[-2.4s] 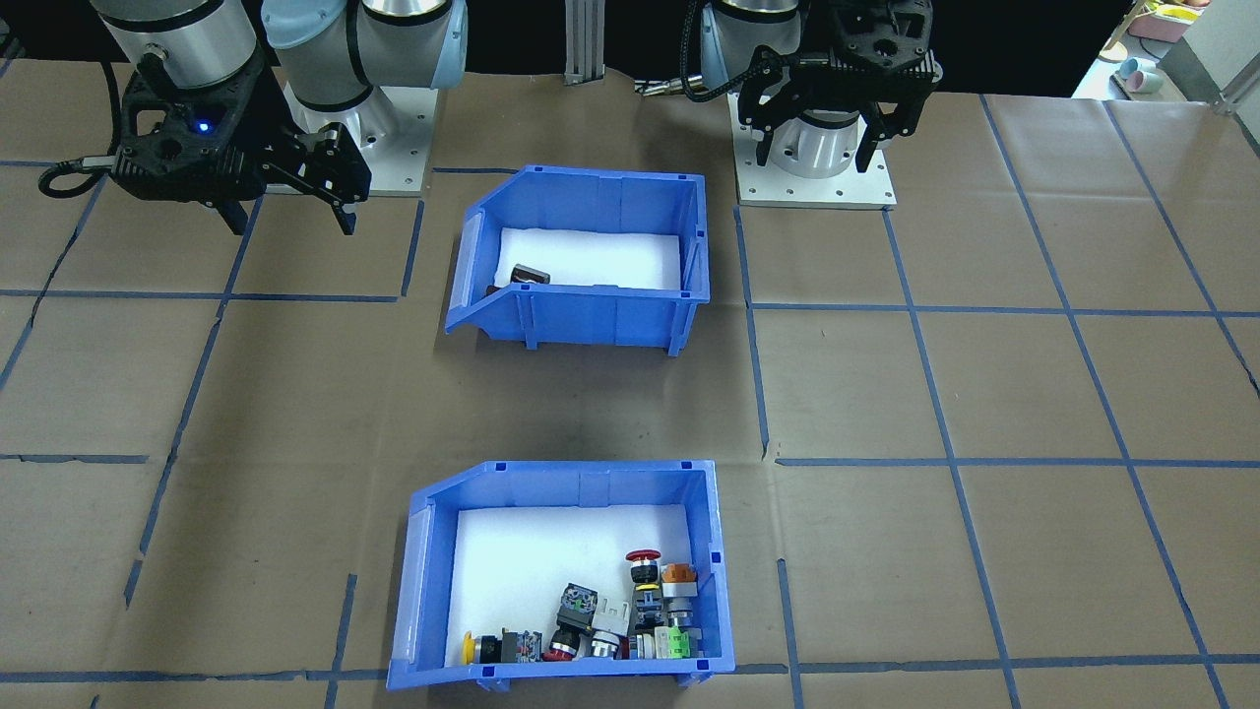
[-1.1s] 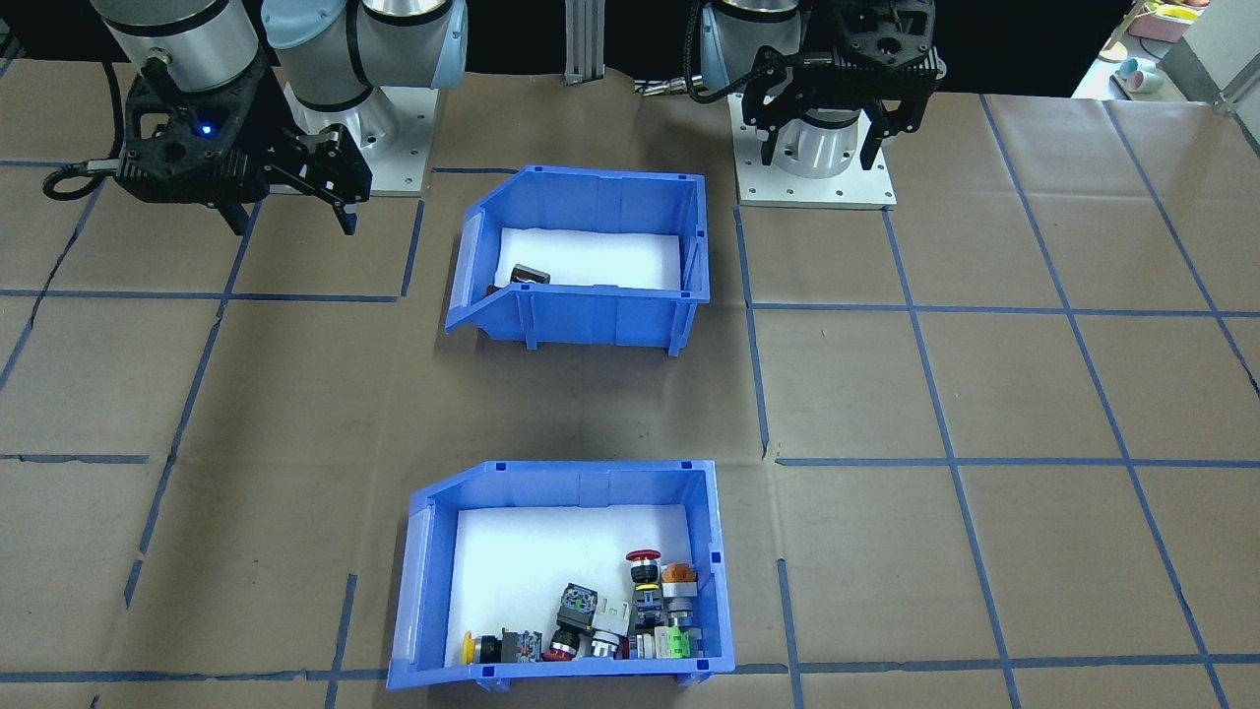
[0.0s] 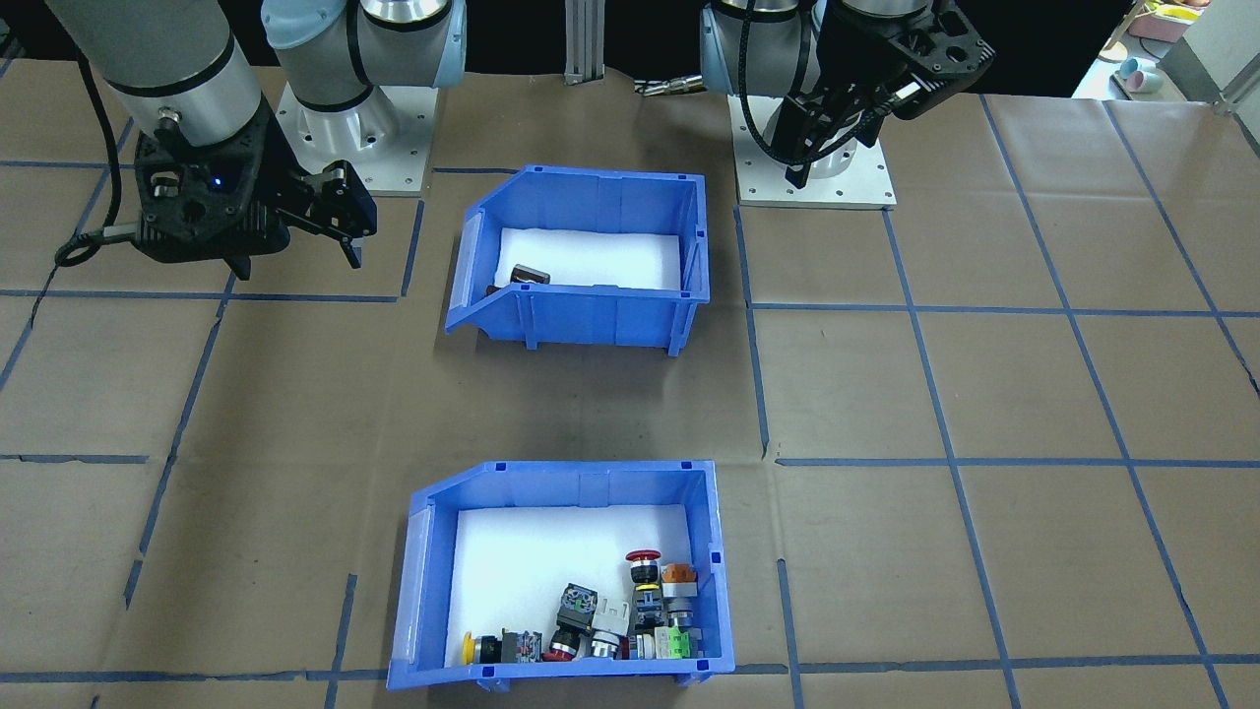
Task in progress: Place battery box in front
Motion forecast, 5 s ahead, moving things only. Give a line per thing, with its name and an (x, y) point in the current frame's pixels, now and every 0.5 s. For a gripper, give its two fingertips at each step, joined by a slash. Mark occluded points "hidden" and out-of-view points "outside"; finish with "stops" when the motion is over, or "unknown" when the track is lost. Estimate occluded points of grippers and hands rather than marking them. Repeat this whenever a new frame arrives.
blue bin with black cylindrical batteries: (583, 260) (583, 260) (583, 260) (583, 260) (583, 260) (581, 258) (574, 247) (567, 237) (580, 237) (622, 252) (654, 278)
blue bin with colourful push buttons: (565, 573) (565, 573) (565, 573) (565, 573) (565, 573) (566, 573) (570, 572) (574, 572) (516, 570) (371, 569) (244, 555)
left gripper: (242, 278)/(356, 266) (302, 374)/(393, 345) (371, 447)/(438, 406) (461, 472)/(504, 428) (551, 497)/(569, 449) (619, 515)/(619, 467) (615, 513)/(615, 475) (611, 510)/(611, 484) (548, 507)/(549, 487) (406, 503)/(409, 485) (277, 488)/(281, 471)
right gripper: (797, 187)/(868, 150) (765, 166)/(811, 133) (731, 156)/(758, 126) (695, 169)/(713, 137) (660, 183)/(668, 149) (629, 191)/(631, 157) (617, 183)/(619, 157) (605, 174)/(607, 156) (611, 175)/(614, 161) (642, 187)/(645, 173) (667, 211)/(671, 197)

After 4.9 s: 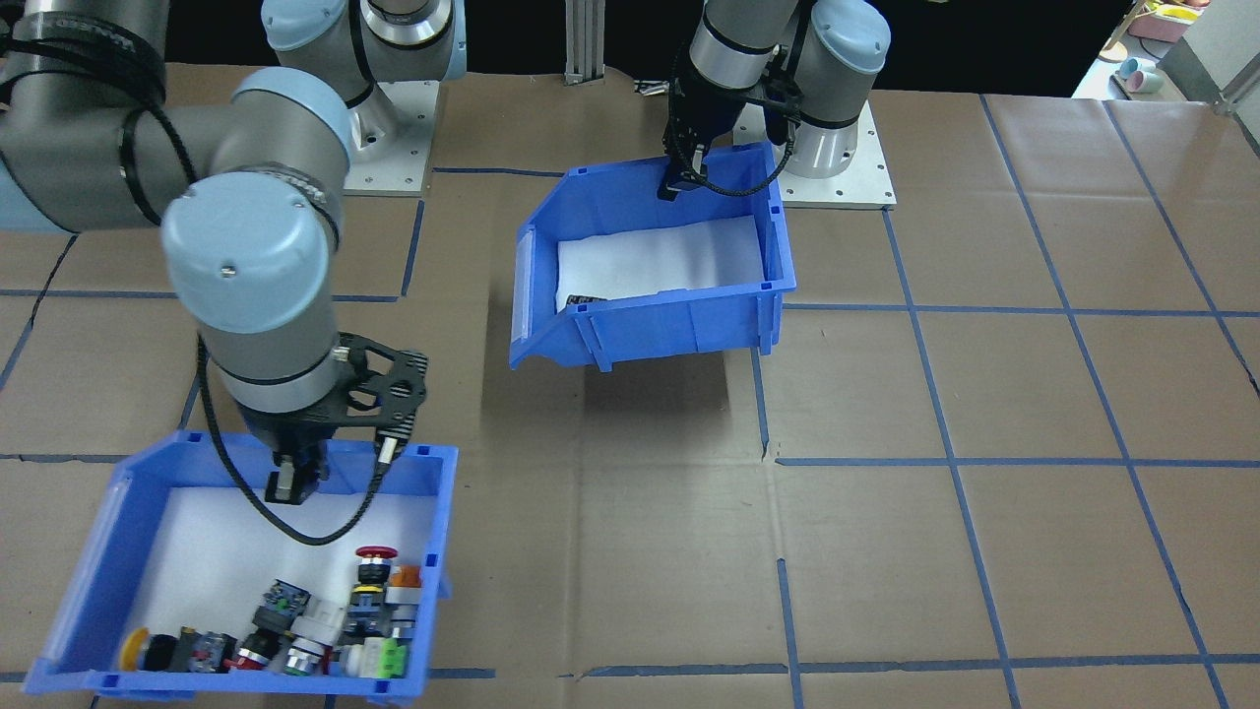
blue bin with black cylindrical batteries: (656, 264) (646, 345) (635, 425) (605, 473) (575, 522) (552, 560) (556, 561) stops
blue bin with colourful push buttons: (252, 567) (205, 499) (159, 433) (159, 417) (158, 400) (169, 383) (219, 361) (268, 338) (321, 318) (390, 313) (460, 307)
left gripper: (289, 500)/(293, 483) (219, 430)/(224, 414) (151, 362)/(157, 348) (146, 346)/(152, 332) (140, 330)/(146, 316) (149, 312)/(155, 299) (208, 290)/(212, 277) (267, 269)/(270, 256) (328, 250)/(329, 238) (403, 246)/(404, 234) (478, 243)/(478, 231)
right gripper: (667, 197)/(671, 183) (662, 274)/(667, 260) (657, 350)/(663, 336) (635, 402)/(637, 386) (613, 453)/(611, 435) (604, 487)/(600, 467) (639, 466)/(640, 442) (673, 444)/(680, 417) (706, 414)/(722, 386) (728, 333)/(777, 317) (749, 253)/(832, 247)

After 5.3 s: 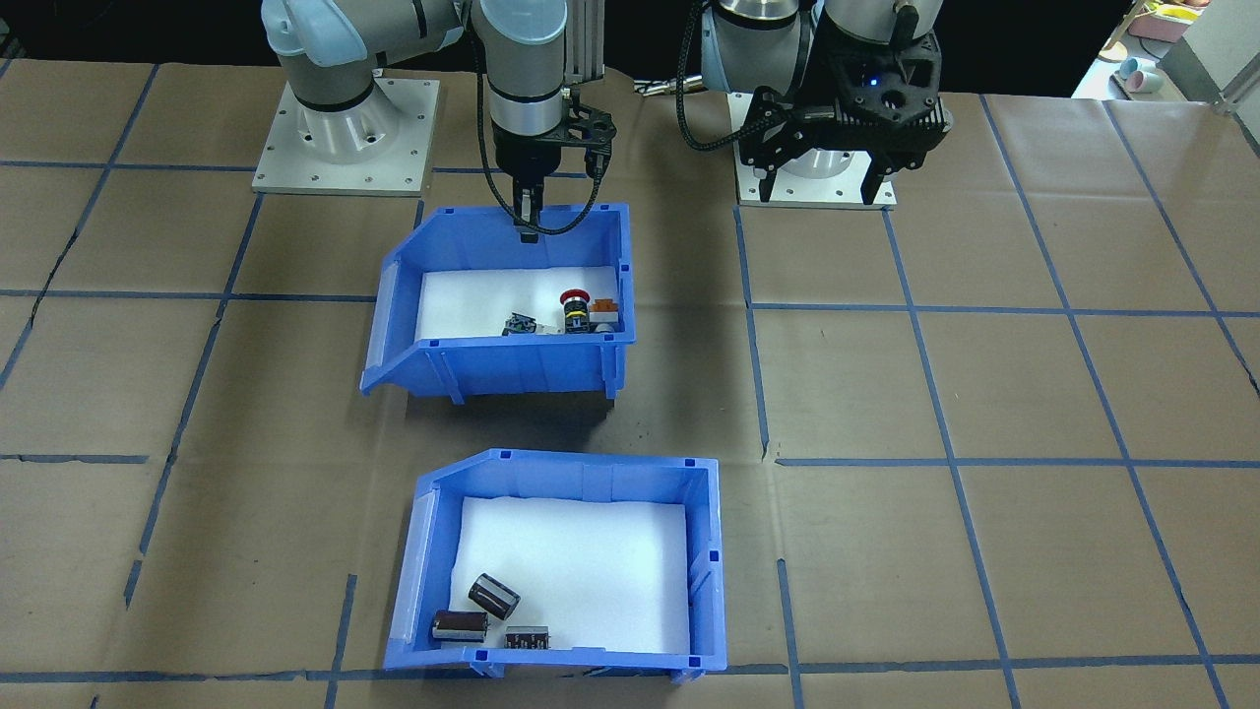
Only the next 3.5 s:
left gripper: (528, 240)/(528, 228) (532, 255)/(532, 233) (515, 270)/(522, 237) (450, 283)/(481, 239) (386, 297)/(440, 242) (339, 282)/(410, 240) (298, 259)/(383, 238) (257, 237)/(356, 235)
right gripper: (764, 199)/(868, 201) (758, 177)/(859, 182) (761, 161)/(860, 168) (785, 160)/(884, 165) (808, 160)/(908, 162) stops

